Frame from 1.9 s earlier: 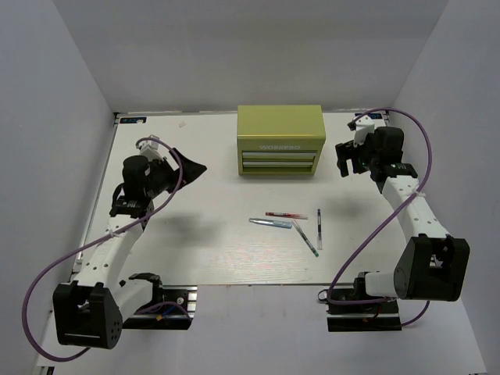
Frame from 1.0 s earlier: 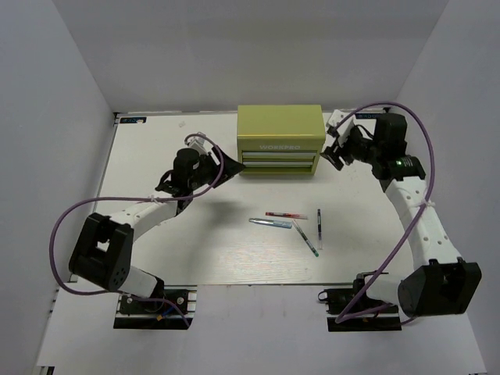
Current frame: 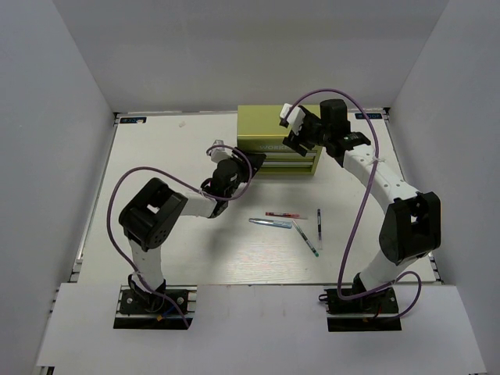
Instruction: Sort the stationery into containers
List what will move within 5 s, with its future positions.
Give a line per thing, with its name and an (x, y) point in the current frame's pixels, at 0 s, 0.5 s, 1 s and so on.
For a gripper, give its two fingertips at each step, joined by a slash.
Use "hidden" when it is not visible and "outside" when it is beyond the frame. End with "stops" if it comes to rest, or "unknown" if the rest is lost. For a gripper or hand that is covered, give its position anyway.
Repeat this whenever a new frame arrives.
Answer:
robot's left gripper: (257, 163)/(264, 155) (261, 158)/(265, 152) (264, 154)/(268, 148) (265, 154)/(268, 149) (265, 157)/(267, 152) (264, 156)/(266, 150) (264, 155)/(266, 149) (267, 151)/(267, 148) (267, 151)/(267, 149) (267, 152)/(267, 150) (267, 157)/(267, 156)

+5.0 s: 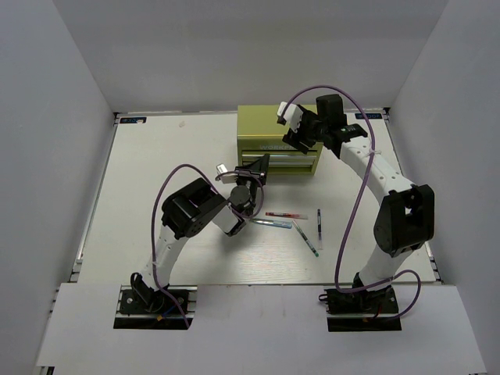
robot's left gripper: (267, 157)/(267, 156) (267, 166)/(268, 165) (267, 176)/(267, 171) (268, 197)/(274, 188) (260, 201)/(264, 197) (213, 213)/(232, 205) (201, 227)/(220, 218) (199, 228)/(219, 219) (200, 229)/(220, 220) (202, 228)/(222, 219) (207, 225)/(228, 216)
robot's right gripper: (291, 143)/(298, 125) (291, 142)/(298, 125) (290, 144)/(300, 123) (295, 153)/(305, 130) (308, 183)/(310, 176) (290, 232)/(287, 215) (277, 227)/(276, 214) (275, 225)/(274, 216) (275, 228)/(275, 219) (274, 225)/(274, 221) (274, 213)/(274, 208)

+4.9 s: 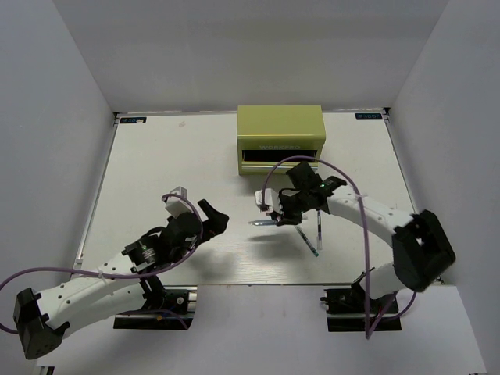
thick light blue pen: (271, 222) (273, 183) (275, 157) hidden hidden hidden hidden hidden hidden hidden hidden
robot's left gripper: (206, 225)/(227, 217) (213, 222)/(234, 214) (216, 221)/(237, 214) (217, 221)/(238, 214) (218, 222)/(238, 215) (218, 221)/(239, 214) (227, 217)/(246, 210) (248, 201)/(264, 193) (265, 184)/(271, 177) (271, 170)/(276, 160) (267, 168)/(272, 160)
robot's right gripper: (276, 224)/(276, 219) (280, 181)/(281, 176) (282, 152)/(283, 147) (283, 156)/(284, 149) (279, 155)/(279, 155) (276, 177)/(276, 177) (281, 158)/(281, 158) (283, 156)/(283, 156) (282, 142)/(293, 117) (287, 139)/(296, 121) (287, 139)/(296, 122)

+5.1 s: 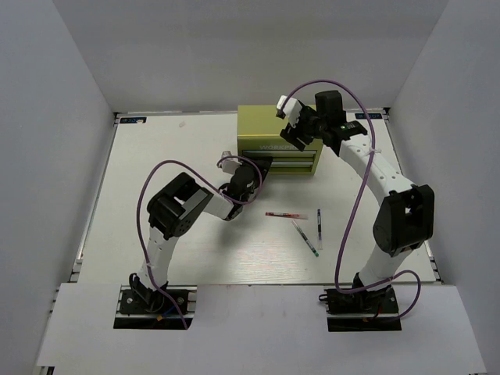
red pen: (287, 215) (287, 215) (287, 215) (287, 215) (287, 215) (287, 215) (287, 215) (287, 215) (286, 217) (278, 190) (277, 165)
robot's left gripper: (267, 166)/(271, 158) (268, 162)/(270, 157) (268, 162)/(269, 158) (268, 172)/(269, 168) (263, 183)/(266, 173) (261, 187)/(266, 175) (224, 216)/(235, 202) (203, 227)/(219, 212) (201, 228)/(219, 214) (210, 223)/(230, 213) (225, 218)/(241, 205)
robot's right gripper: (287, 139)/(296, 122) (291, 142)/(298, 125) (291, 142)/(298, 125) (292, 141)/(298, 125) (291, 143)/(299, 123) (298, 161)/(303, 143) (295, 214)/(295, 202) (282, 221)/(283, 208) (283, 219)/(283, 215) (273, 191)/(273, 190) (274, 162)/(274, 161)

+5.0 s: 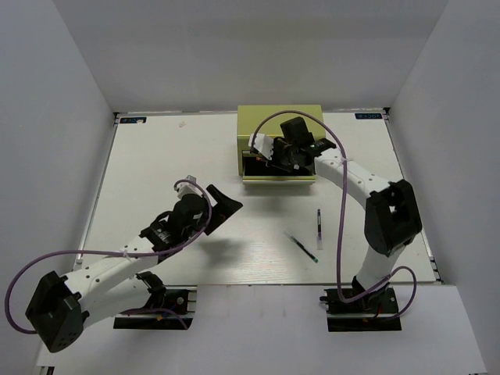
dark purple pen: (320, 229) (320, 229) (320, 229) (320, 229) (321, 225) (315, 228) (303, 176) (289, 164) hidden hidden hidden
robot's left gripper: (225, 218)/(241, 205) (251, 222)/(262, 205) (272, 212)/(285, 201) (254, 221)/(273, 212) (257, 224)/(278, 213) (251, 209)/(273, 209) (248, 203)/(267, 214) (271, 202)/(283, 223) (291, 221)/(296, 244) (308, 230)/(306, 253) (307, 241)/(306, 251)
robot's right gripper: (274, 162)/(274, 161) (279, 161)/(280, 158) (310, 198)/(316, 190) (317, 227)/(325, 220) (318, 226)/(323, 222) (312, 232)/(312, 231) (298, 168)/(298, 167) (282, 159)/(282, 153) (293, 147)/(293, 147) (320, 151)/(320, 151) (325, 157)/(326, 157)

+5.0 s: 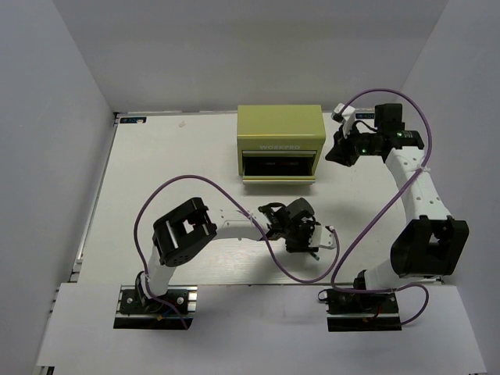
green pen: (302, 246) (299, 250) (291, 239) (281, 205) (277, 175) hidden hidden hidden hidden hidden hidden
robot's left gripper: (307, 241)/(306, 251) (302, 249)/(302, 251) (296, 238)/(296, 240) (287, 197)/(287, 199) (287, 157)/(288, 159) (277, 157)/(282, 166) (269, 143)/(281, 159) (224, 189)/(248, 198) (203, 198)/(228, 200) (201, 201)/(226, 202) (201, 202)/(226, 203)
robot's right gripper: (325, 157)/(326, 157) (325, 165)/(326, 164) (327, 167)/(329, 165) (328, 167)/(330, 166) (330, 171)/(332, 168) (330, 172)/(333, 167) (324, 180)/(324, 180) (289, 192)/(289, 191) (282, 178)/(283, 178) (283, 168)/(283, 167) (280, 174)/(282, 169)

